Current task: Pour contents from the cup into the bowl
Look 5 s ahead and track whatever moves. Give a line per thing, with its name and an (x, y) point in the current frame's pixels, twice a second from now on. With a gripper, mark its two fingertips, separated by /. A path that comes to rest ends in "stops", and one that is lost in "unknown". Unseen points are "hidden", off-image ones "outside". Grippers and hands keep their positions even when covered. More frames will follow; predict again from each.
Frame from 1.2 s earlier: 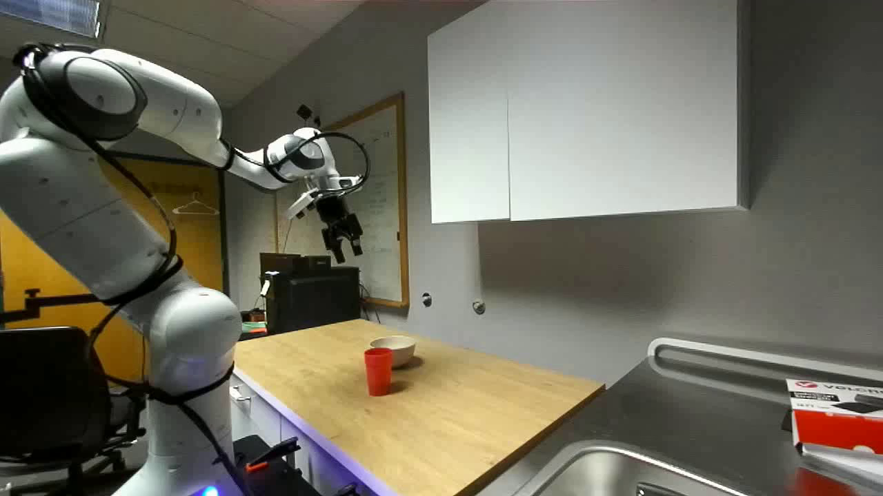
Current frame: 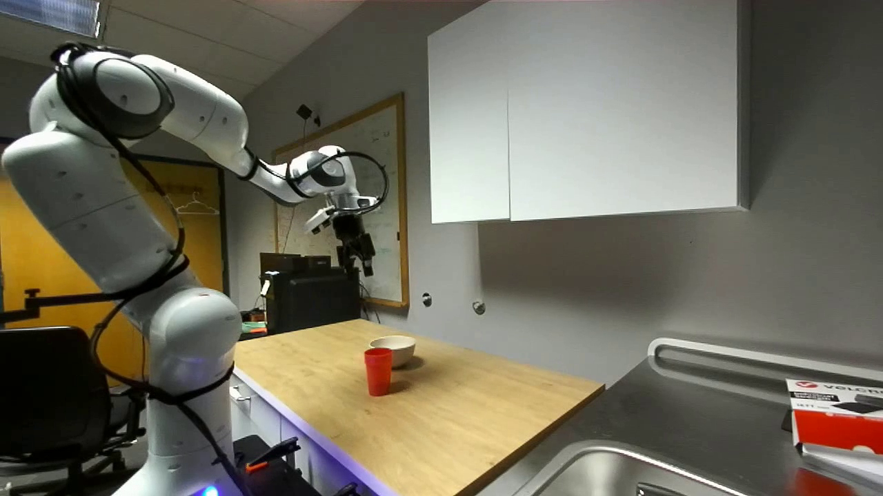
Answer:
red plastic cup: (378, 371) (378, 371) (378, 371) (378, 371) (379, 369) (386, 354) (388, 320) (384, 298) (388, 292) (397, 295) (405, 300)
gripper: (370, 274)/(354, 280) (386, 313)/(372, 313) (389, 348)/(378, 339) (386, 367)/(378, 355) (383, 370)/(381, 365) (389, 352)/(389, 351) (395, 309)/(395, 309) (384, 282)/(383, 282) (387, 273)/(387, 274) (397, 284)/(397, 285) (403, 287)/(403, 288)

